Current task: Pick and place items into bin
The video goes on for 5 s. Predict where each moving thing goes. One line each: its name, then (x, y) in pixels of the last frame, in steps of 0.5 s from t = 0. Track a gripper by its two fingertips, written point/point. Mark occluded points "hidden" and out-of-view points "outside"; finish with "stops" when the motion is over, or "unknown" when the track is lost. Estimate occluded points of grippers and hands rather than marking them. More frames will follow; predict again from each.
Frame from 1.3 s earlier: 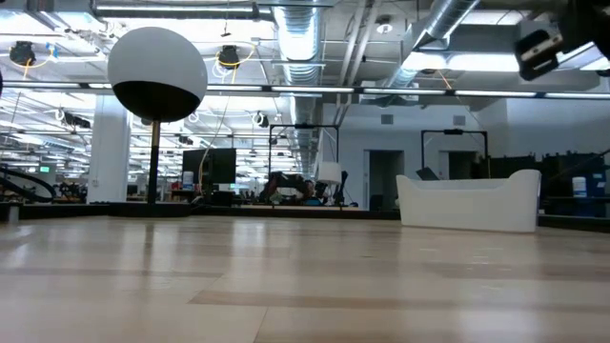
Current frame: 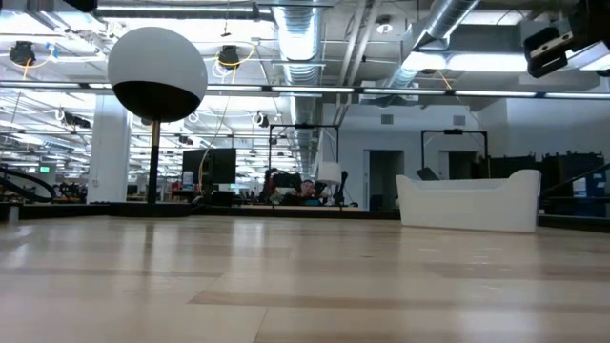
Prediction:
robot's left gripper: outside outside outside (96, 34)/(72, 16) (96, 35)/(72, 23) stops
robot's right gripper: outside outside (576, 9)/(561, 19) (573, 26)/(559, 36) (573, 37)/(559, 47) stops

